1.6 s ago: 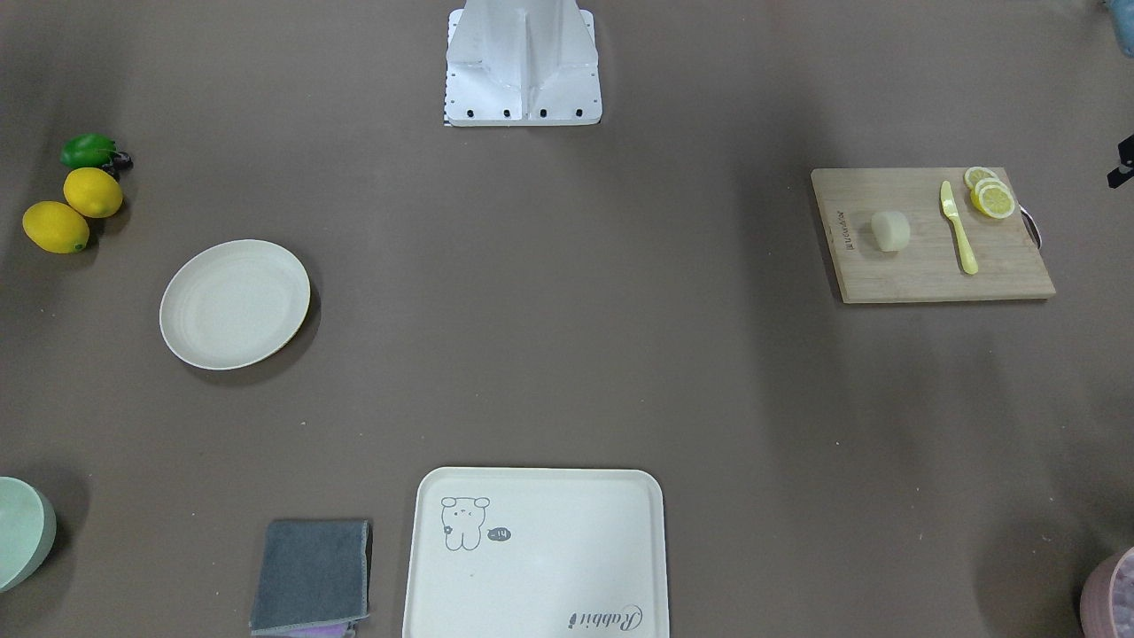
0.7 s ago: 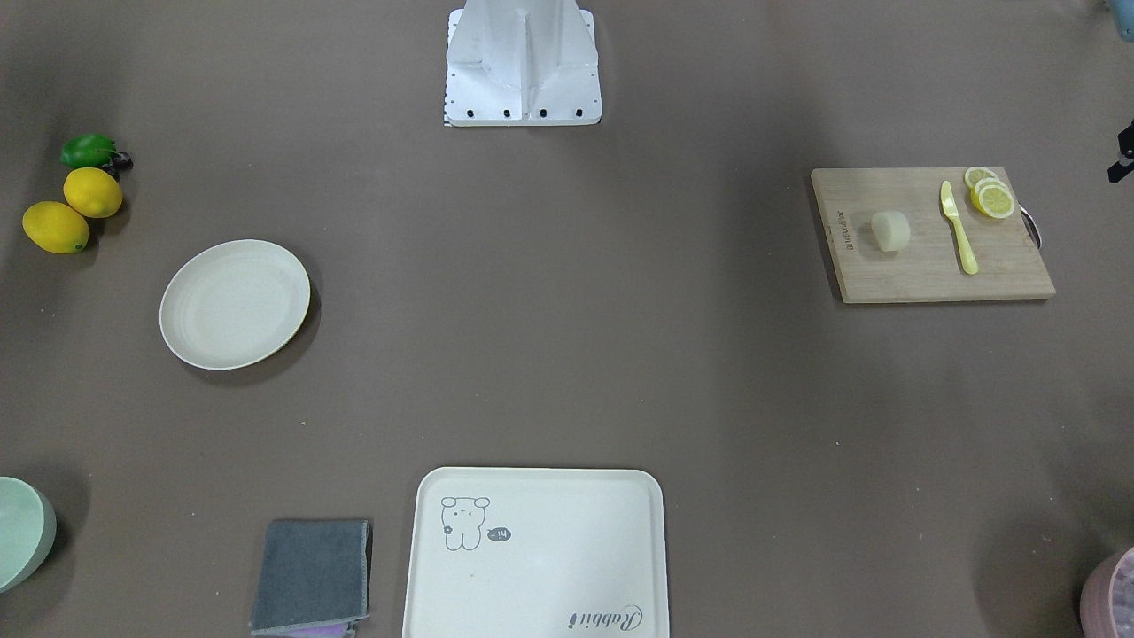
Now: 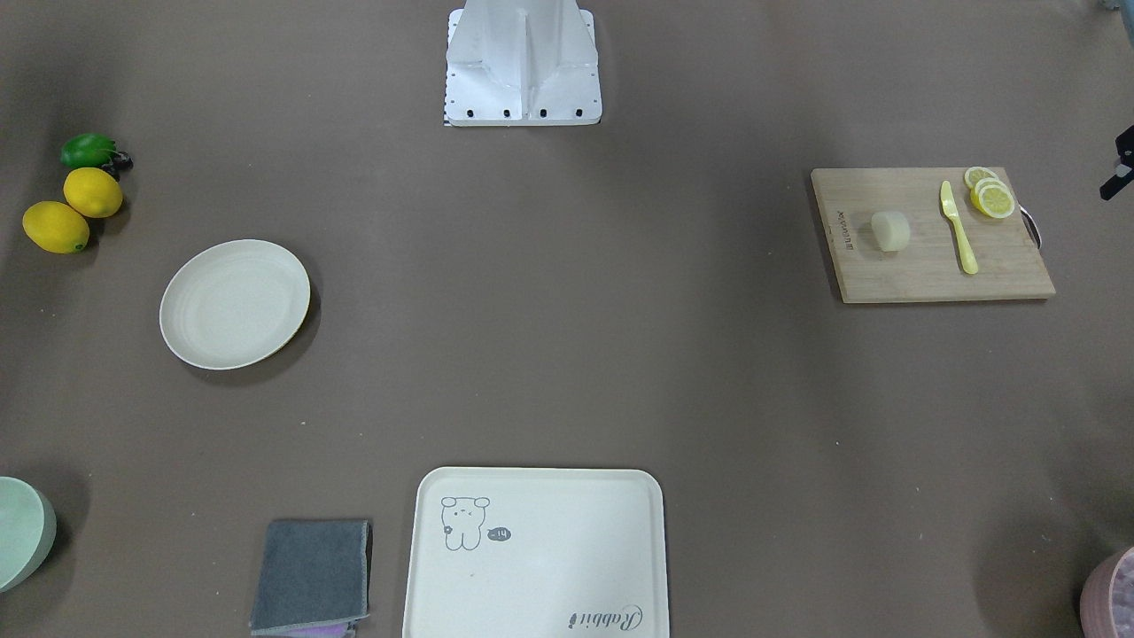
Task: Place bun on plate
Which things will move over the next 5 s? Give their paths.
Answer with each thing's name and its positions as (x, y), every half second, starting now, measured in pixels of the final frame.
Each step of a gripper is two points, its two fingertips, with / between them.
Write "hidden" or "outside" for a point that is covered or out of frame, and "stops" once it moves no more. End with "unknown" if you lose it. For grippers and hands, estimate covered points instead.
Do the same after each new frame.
round white plate: (236, 305) (236, 305) (236, 305) (236, 305) (240, 299) (244, 292) (321, 280) (420, 267) (518, 253) (552, 253) (565, 258)
robot's left gripper: outside/(1107, 198) (1119, 240)/(1052, 201) (1079, 244)/(1015, 207) (1077, 244)/(1014, 206) (1077, 244)/(1013, 206) (1077, 244)/(1013, 206) (1076, 243)/(1013, 205) (1076, 242)/(1012, 204) (1076, 242)/(1012, 204) (1076, 241)/(1013, 204) (1069, 245)/(1006, 214)
robot's right gripper: outside outside (56, 255)/outside (165, 303)/(117, 303) (192, 302)/(159, 301) (182, 286)/(179, 286) (221, 275)/(218, 275) (351, 275)/(348, 275) (462, 249)/(460, 249) (505, 239)/(500, 239) (490, 240)/(437, 235)

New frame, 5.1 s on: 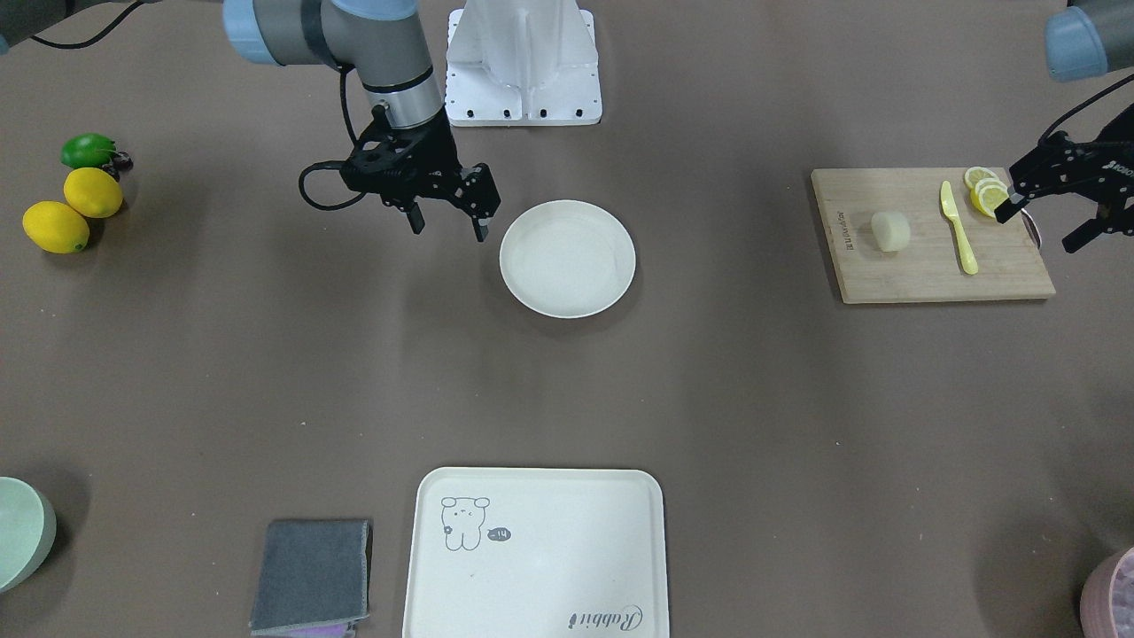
small pale bun: (890, 230) (890, 230) (890, 230) (891, 230) (891, 230) (845, 233) (728, 233) (593, 232) (570, 238) (564, 244) (559, 251)
robot's left gripper: (1063, 247)/(999, 219) (986, 239)/(928, 224) (934, 235)/(881, 227) (922, 242)/(881, 236) (901, 241)/(877, 236) (854, 242)/(835, 236) (737, 253)/(718, 246) (594, 243)/(574, 238) (571, 254)/(548, 249) (589, 250)/(535, 238) (669, 227)/(606, 216)
robot's right gripper: (478, 242)/(421, 235) (336, 269)/(266, 261) (160, 268)/(78, 269) (110, 262)/(26, 265) (107, 262)/(22, 266) (91, 264)/(6, 266) outside outside outside outside outside

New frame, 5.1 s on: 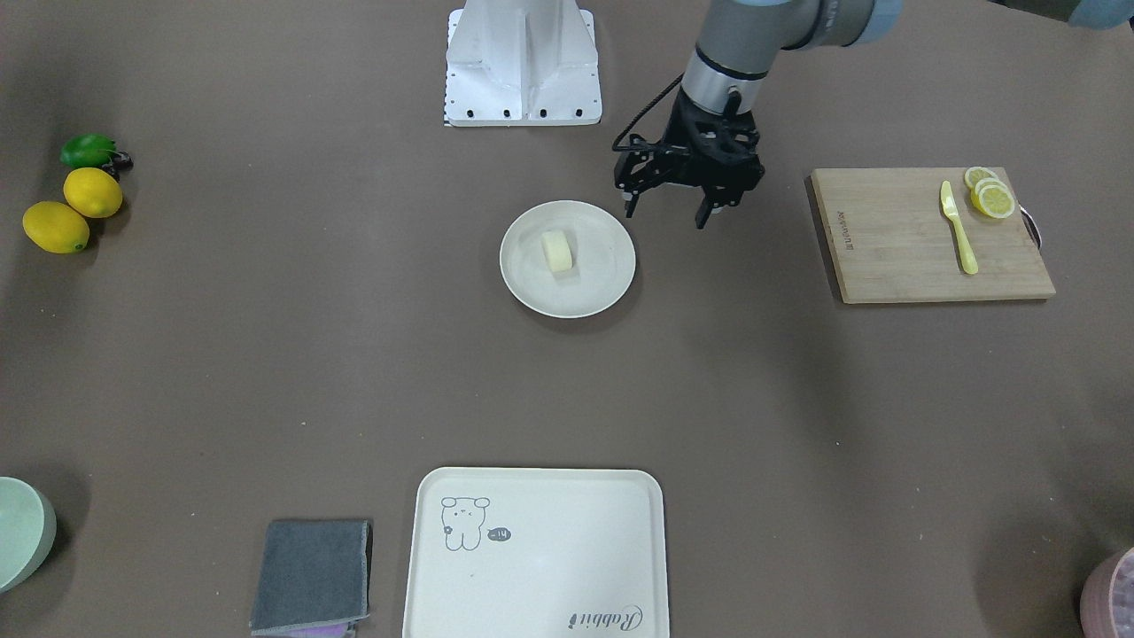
robot's left gripper: (695, 226)/(631, 215) (952, 249)/(873, 229) outside outside outside outside outside outside outside stops

